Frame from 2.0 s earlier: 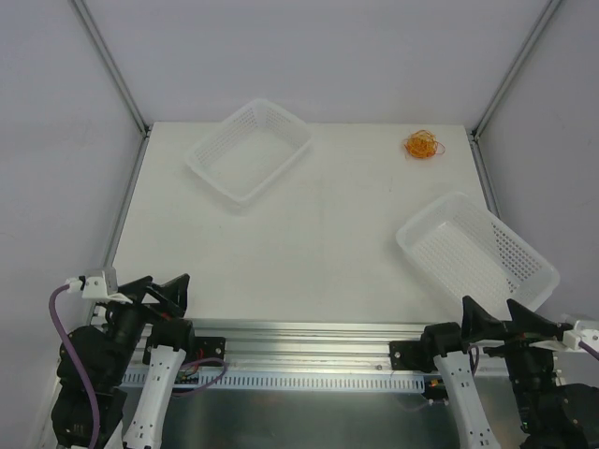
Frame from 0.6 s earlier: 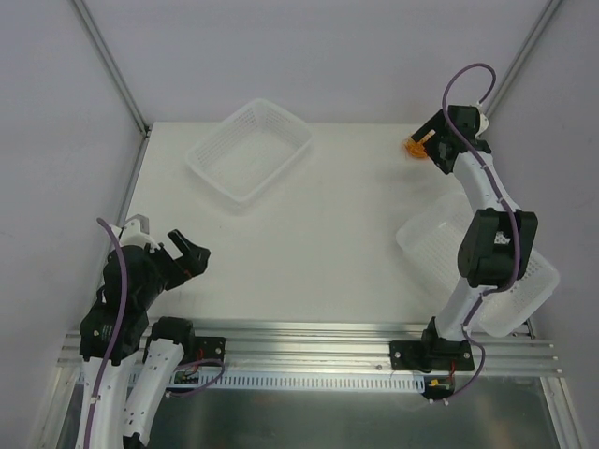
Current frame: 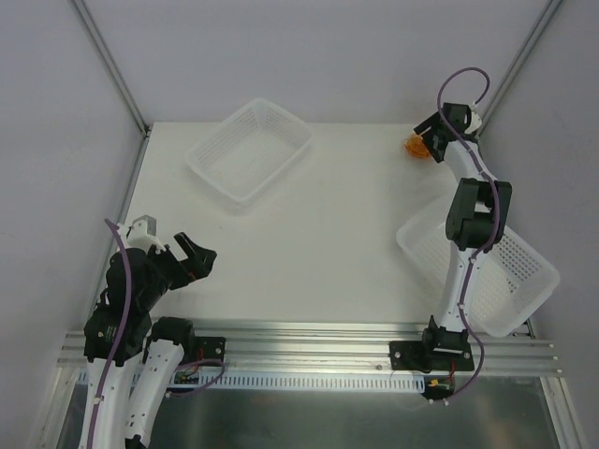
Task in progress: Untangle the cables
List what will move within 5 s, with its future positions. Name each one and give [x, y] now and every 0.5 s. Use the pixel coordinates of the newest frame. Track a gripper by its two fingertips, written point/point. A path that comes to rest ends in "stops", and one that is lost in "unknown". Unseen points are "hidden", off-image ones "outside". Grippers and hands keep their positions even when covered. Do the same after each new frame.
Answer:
tangle of orange and yellow cables: [421, 145] [421, 142] [381, 153] [316, 217] [297, 260] [299, 261] [299, 262] [299, 263] [299, 267] [291, 266] [268, 259]
thin yellow cable: [421, 145] [421, 142] [381, 153] [316, 217] [297, 260] [299, 261] [299, 262] [299, 263] [299, 267] [291, 266] [267, 259]
thin yellow cable: [421, 145] [421, 142] [381, 153] [316, 217] [297, 260] [299, 261] [299, 262] [299, 263] [299, 267] [291, 266] [267, 259]
robot's left gripper: [184, 261]/[214, 251] [185, 259]/[216, 249] [193, 254]/[222, 243] [212, 250]/[238, 241] [236, 261]/[259, 251] [269, 256]/[296, 253] [281, 265]/[297, 265] [289, 267]/[290, 267] [288, 271]/[289, 271] [284, 273]/[285, 273] [257, 264]/[258, 264]
robot's right gripper: [420, 133]/[433, 151] [424, 147]/[427, 154] [395, 157]/[395, 157] [313, 213]/[313, 213] [310, 264]/[326, 261] [326, 242]/[344, 239] [323, 246]/[340, 247] [317, 250]/[330, 251] [307, 243]/[317, 241] [315, 242]/[315, 242] [364, 234]/[364, 234]

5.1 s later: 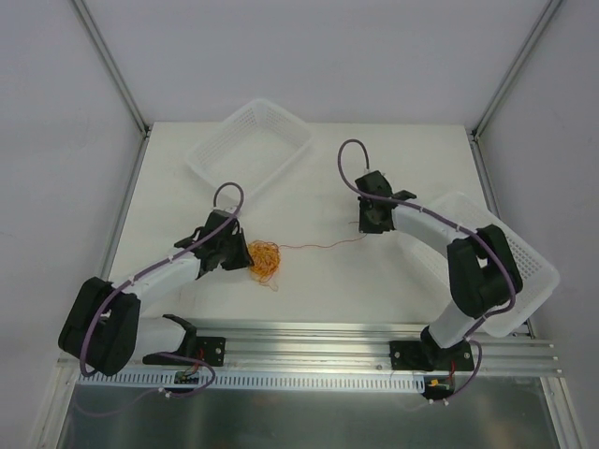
tangle of orange and yellow cables: [265, 258] [246, 250] [230, 242] [223, 241] [230, 247] [253, 254] [272, 258] [280, 257] [282, 255] [282, 251] [285, 251]
thin yellow cable: [264, 258] [243, 251] [227, 243] [221, 242] [227, 248] [250, 255] [269, 259] [277, 257] [280, 253] [286, 232] [308, 205]
thin yellow cable: [264, 258] [243, 251] [227, 243] [221, 242] [227, 248] [250, 255] [269, 259] [277, 258] [279, 256] stops
robot's left gripper: [251, 262]/[252, 262] [229, 256]/[231, 256] [209, 254]/[211, 253] [184, 249]/[187, 247] [212, 250]/[213, 250] [236, 258]/[237, 257] [253, 263]/[254, 263] [263, 255]/[264, 255] [263, 257]/[266, 257] [252, 253]/[259, 252] [237, 256]/[242, 254]
robot's right gripper: [367, 230]/[367, 230] [395, 174]/[395, 174] [426, 153]/[426, 153] [448, 136]/[448, 136] [394, 164]/[397, 165] [319, 213]/[339, 212] [278, 233]/[290, 228] [267, 239]/[277, 234] [272, 235]/[272, 235] [309, 189]/[309, 189] [344, 160]/[344, 160]

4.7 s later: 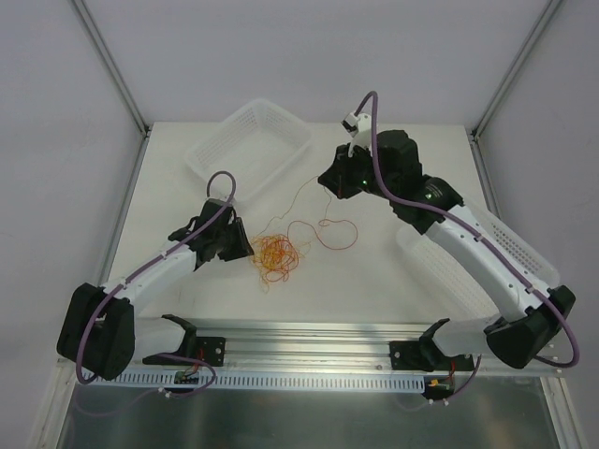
tangle of orange and yellow cables: [278, 253] [292, 250] [302, 249] [305, 249] [301, 248] [283, 241] [266, 236] [271, 248] stops
thin yellow cable: [294, 215] [320, 196] [338, 187] [343, 197] [359, 208] [400, 219] [439, 231] [381, 229] [349, 223] [340, 224] [332, 222]
thin yellow cable: [275, 254] [289, 253] [299, 252] [302, 252] [297, 250] [279, 244] [262, 238] [268, 251] stops
robot's left gripper: [246, 253]/[252, 251] [231, 255]/[237, 253] [247, 239]/[266, 237] [292, 242]/[309, 253] [291, 245]/[293, 245] [260, 236]/[261, 236] [250, 243]/[251, 243] [259, 247]/[272, 246] [262, 216]/[286, 234] [309, 193]/[324, 217] [334, 202]/[335, 203]
robot's right gripper: [321, 178]/[321, 178] [370, 138]/[370, 138] [367, 137]/[367, 137] [360, 158]/[360, 158] [378, 192]/[378, 192] [413, 211]/[413, 211] [458, 197]/[458, 197] [405, 194]/[405, 194] [361, 191]/[361, 191] [342, 192]/[342, 192] [338, 193]/[338, 193]

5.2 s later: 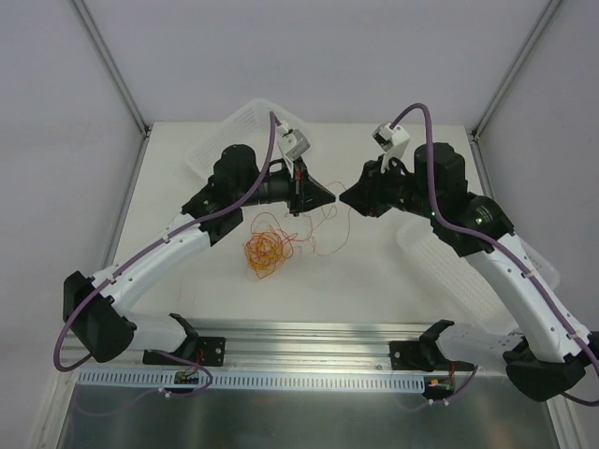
tangle of orange and yellow cables: [270, 248] [270, 248] [270, 248] [270, 248] [270, 248] [270, 248] [270, 248] [270, 248] [272, 245] [282, 234] [279, 233]
thin yellow cable: [329, 220] [314, 157] [289, 133] [274, 144] [261, 152] stops
thin yellow cable: [267, 250] [267, 250] [267, 250] [267, 250] [267, 250] [267, 250] [267, 250] [267, 250] [271, 246] [283, 230] [284, 226]
robot's left gripper: [336, 196]/[336, 197] [324, 128]/[325, 129] [263, 79]/[264, 79] [243, 129]/[262, 129] [227, 151]/[255, 149] [247, 234]/[272, 241] [257, 226]/[274, 239] [269, 235]/[271, 238] [278, 223]/[278, 223] [292, 193]/[293, 193] [296, 186]/[297, 186]
robot's right gripper: [341, 195]/[345, 193] [370, 205]/[404, 189] [381, 228]/[416, 215] [377, 236]/[411, 224] [345, 239]/[375, 228] [316, 249]/[342, 239] [310, 254]/[334, 245] [310, 255]/[335, 245] [309, 247]/[333, 240] [321, 226]/[345, 224] [311, 232]/[334, 235]

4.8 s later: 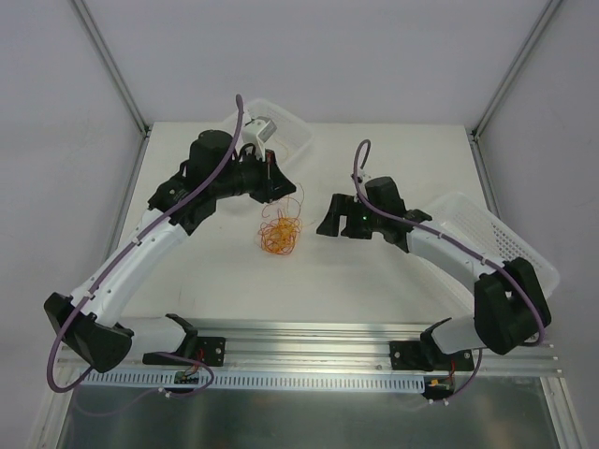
tangle of orange and yellow cables: [280, 232] [278, 234] [277, 235] [313, 238] [334, 237] [334, 239] [331, 239] [330, 239] [331, 240] [335, 240] [340, 241]
thin yellow cable: [284, 226] [284, 226] [287, 217] [284, 183] [250, 196] [269, 266] [297, 256] [298, 255] [298, 256] [293, 251] [234, 207]
robot's left gripper: [295, 186]/[296, 187] [296, 183]/[296, 183] [297, 172]/[297, 173] [254, 135]/[255, 135] [179, 141]/[180, 141] [207, 261]/[212, 260] [239, 245]/[266, 249] [307, 254]/[321, 273] [324, 270]/[330, 286] [316, 280]/[317, 280] [250, 190]/[251, 191]
robot's right gripper: [318, 230]/[341, 232] [294, 229]/[315, 234] [292, 237]/[302, 239] [333, 240]/[333, 240] [363, 233]/[363, 233] [350, 228]/[350, 228] [344, 225]/[344, 225] [342, 226]/[342, 226] [345, 228]/[345, 228] [351, 230]/[351, 230] [369, 236]/[369, 236]

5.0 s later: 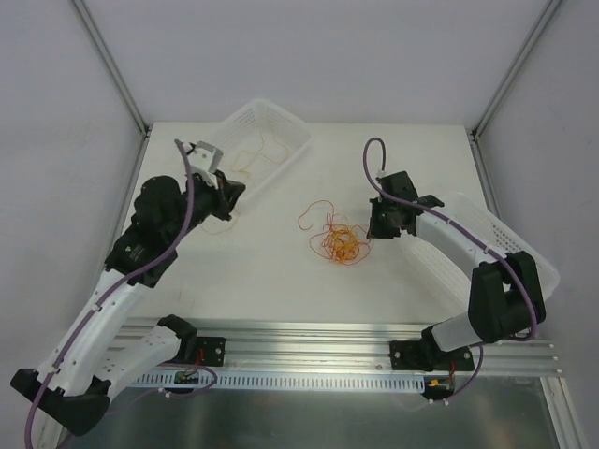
tangle of orange and yellow cables: [341, 241] [341, 242] [344, 242] [344, 242] [344, 242] [344, 242] [344, 242] [337, 242] [325, 248] [319, 251] [311, 246]
thin yellow cable: [227, 202] [203, 186] [216, 135] [225, 141] [240, 149] [256, 153] stops
robot's left gripper: [244, 184]/[245, 184] [208, 129]/[209, 129] [230, 77]/[231, 77] [239, 85]/[240, 85] [240, 119]/[266, 119] [268, 185]/[295, 188] [281, 243]/[307, 247] [279, 243]/[306, 246] [283, 241]/[310, 242] [294, 244]/[320, 240] [300, 246]/[303, 246]
robot's right gripper: [369, 236]/[369, 236] [366, 239]/[368, 239] [352, 229]/[380, 230] [361, 231]/[391, 226] [366, 239]/[396, 235] [357, 240]/[382, 238] [355, 235]/[363, 235] [342, 232]/[342, 232] [325, 219]/[325, 219] [313, 218]/[313, 218] [330, 190]/[330, 190]

